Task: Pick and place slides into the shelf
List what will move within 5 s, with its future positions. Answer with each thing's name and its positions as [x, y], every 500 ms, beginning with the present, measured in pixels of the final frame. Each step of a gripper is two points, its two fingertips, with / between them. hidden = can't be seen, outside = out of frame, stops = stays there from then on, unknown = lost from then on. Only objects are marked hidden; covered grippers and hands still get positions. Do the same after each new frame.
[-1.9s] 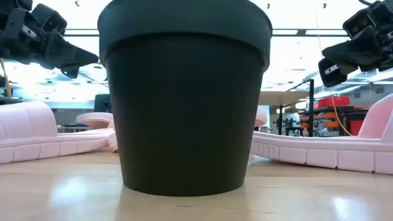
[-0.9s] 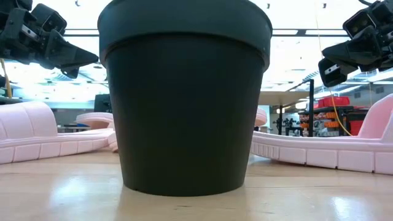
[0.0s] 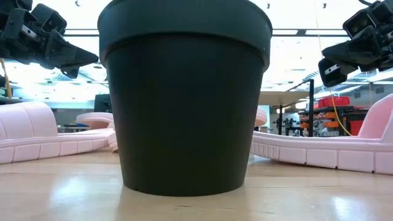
robot's left gripper: [103, 59]/[102, 58] [103, 59]/[102, 58] [103, 59]/[102, 58] [103, 59]/[102, 58] [103, 59]/[102, 58] [103, 59]/[102, 58] [103, 59]/[102, 58] [103, 59]/[102, 58] [104, 60]/[104, 59] [105, 57]/[105, 56] [91, 71]/[92, 55]
robot's right gripper: [325, 53]/[324, 53] [325, 53]/[324, 53] [325, 52]/[324, 53] [325, 53]/[324, 53] [325, 53]/[324, 54] [325, 53]/[324, 53] [325, 52]/[324, 53] [318, 56]/[317, 57] [318, 56]/[318, 57] [315, 63]/[315, 65] [315, 63]/[316, 65]

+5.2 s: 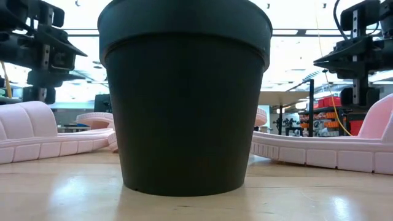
pink slide sandal: [347, 144] [347, 144] [347, 144] [347, 144] [347, 144] [346, 144] [345, 144] [340, 141] [340, 125] [355, 97] [301, 15]
robot's left gripper: [90, 81]/[94, 59] [94, 85]/[98, 66] [97, 86]/[101, 67] [100, 86]/[104, 70] [101, 86]/[104, 70] [101, 86]/[104, 70] [101, 86]/[104, 70] [102, 87]/[105, 71] stops
robot's right gripper: [316, 63]/[316, 65] [346, 47]/[345, 51] outside outside outside outside outside outside outside outside [331, 15]/[332, 17]

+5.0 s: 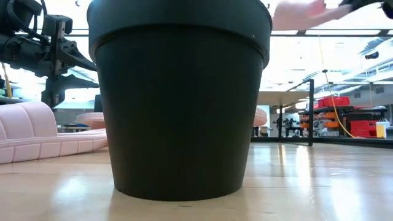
pink slide sandal: [301, 15] [271, 34] [273, 50] [275, 66] [276, 79] [277, 79] [279, 79] [280, 79] [281, 79] [280, 79] [275, 78]
robot's right gripper: [331, 15]/[332, 17] [295, 32]/[296, 33] [301, 53]/[303, 54] [305, 60]/[306, 60] [300, 70]/[302, 71] [298, 69]/[304, 71] [297, 68]/[306, 70] [294, 68]/[310, 71] [287, 68]/[309, 73] [285, 67]/[302, 72] [288, 68]/[297, 71]

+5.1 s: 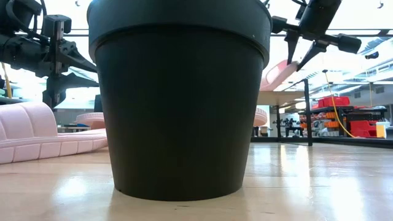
robot's left gripper: [104, 85]/[106, 73] [104, 85]/[106, 73] [104, 85]/[106, 73] [104, 85]/[106, 73] [104, 85]/[107, 73] [104, 85]/[106, 72] [103, 67]/[102, 51] [101, 39]/[100, 28] [85, 17]/[82, 6] outside outside
robot's right gripper: [289, 68]/[297, 70] [288, 64]/[292, 66] [292, 65]/[296, 66] [288, 65]/[302, 69] [289, 68]/[309, 72] [302, 38]/[318, 46] [316, 29]/[330, 39] [315, 30]/[329, 40] [314, 32]/[328, 41] [308, 39]/[324, 46] [309, 39]/[324, 46]

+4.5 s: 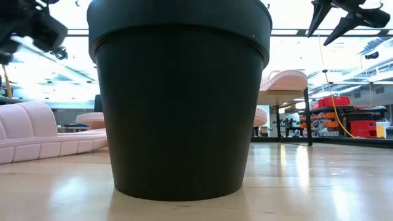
robot's right gripper: [308, 39]/[324, 46] [309, 39]/[324, 46] [318, 37]/[330, 44] [325, 31]/[335, 40] [326, 39]/[337, 48] [325, 39]/[337, 47] [325, 39]/[335, 47] [325, 39]/[336, 47] [324, 39]/[334, 46] stops

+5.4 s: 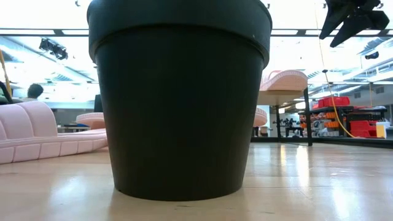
pink slide sandal: [42, 136] [42, 136] [42, 136] [42, 136] [41, 135] [41, 135] [41, 136] [41, 132] [41, 118] [42, 104] [41, 94]

